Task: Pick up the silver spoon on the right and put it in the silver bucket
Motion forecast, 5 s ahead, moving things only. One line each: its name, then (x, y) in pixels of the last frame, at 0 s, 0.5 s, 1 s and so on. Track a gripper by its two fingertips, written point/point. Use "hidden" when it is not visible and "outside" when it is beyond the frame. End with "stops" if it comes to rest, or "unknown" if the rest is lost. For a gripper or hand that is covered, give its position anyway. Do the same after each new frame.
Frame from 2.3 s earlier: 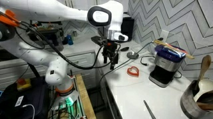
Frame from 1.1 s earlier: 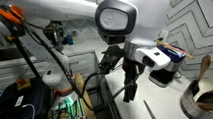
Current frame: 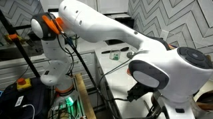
silver spoon: (153, 115) (153, 115) (153, 115) (153, 115) (153, 115) (153, 115) (152, 116) (150, 116) (153, 114) (158, 102) (172, 78)
gripper: outside/(157, 107) outside/(159, 107) outside/(165, 116) outside outside outside outside outside outside (157, 108)/(157, 106) (175, 78)/(175, 77)

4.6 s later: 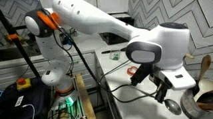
silver spoon: (159, 99) (176, 72) (189, 64) (201, 58) (208, 72) (205, 72) (204, 76) (205, 82) (206, 89) (204, 88) (202, 82)
gripper: (160, 103)/(160, 101) (179, 73)/(178, 72) (190, 68)/(190, 67) outside outside outside outside outside outside (212, 87)/(211, 85) outside/(212, 77)

